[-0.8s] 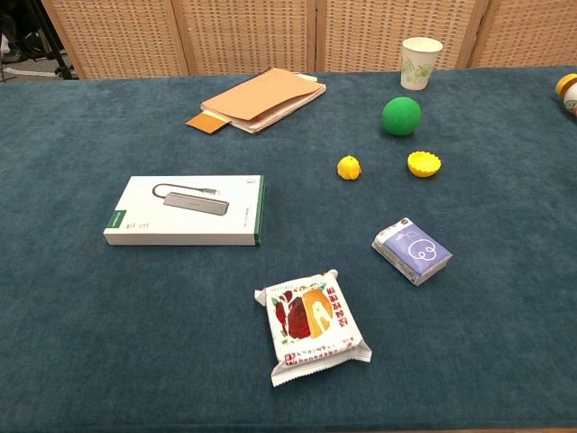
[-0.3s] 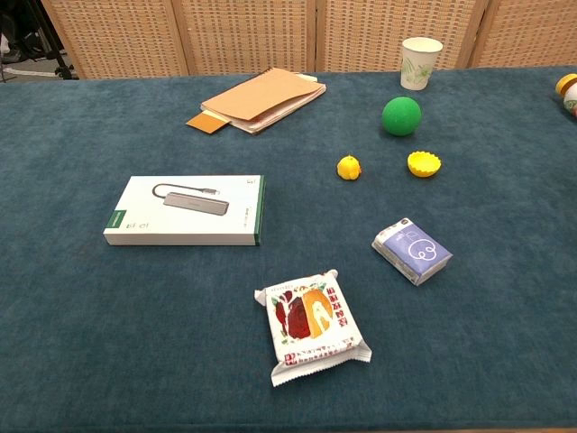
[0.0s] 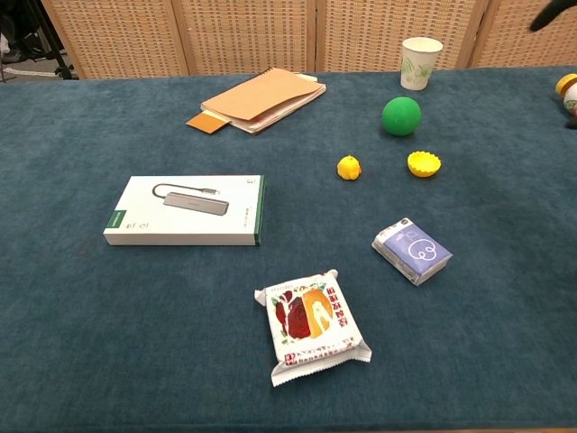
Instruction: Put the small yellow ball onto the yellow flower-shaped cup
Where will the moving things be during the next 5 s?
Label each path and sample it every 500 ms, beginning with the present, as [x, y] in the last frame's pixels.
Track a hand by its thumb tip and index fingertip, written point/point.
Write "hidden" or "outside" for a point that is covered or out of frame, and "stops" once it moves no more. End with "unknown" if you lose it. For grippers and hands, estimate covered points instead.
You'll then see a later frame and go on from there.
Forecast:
small yellow ball: [349, 168] [349, 168] [349, 168] [349, 168] [349, 170] [349, 154] [379, 138] [426, 134] [430, 146] [428, 152] [425, 153]
robot hand: [567, 125]/[533, 28] [414, 149]/[398, 108] [369, 165]/[358, 138] [359, 175]/[349, 151] [352, 179]/[347, 157] [351, 162]/[348, 140] [381, 146]/[378, 124] [428, 143]/[426, 121] [432, 154]/[430, 132] [430, 159]/[428, 138] [428, 160]/[423, 137]

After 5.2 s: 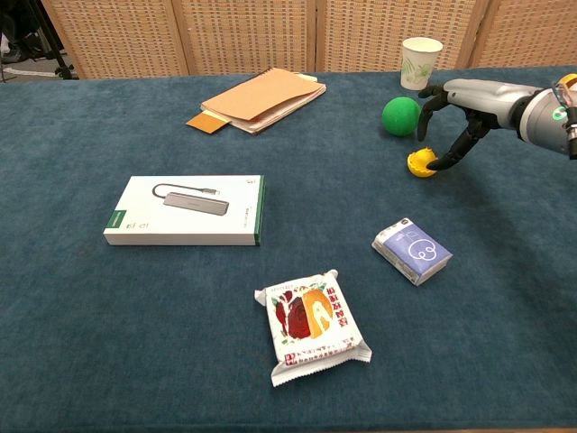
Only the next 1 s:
robot hand: [428, 167]/[420, 140] [449, 137]/[436, 97] outside

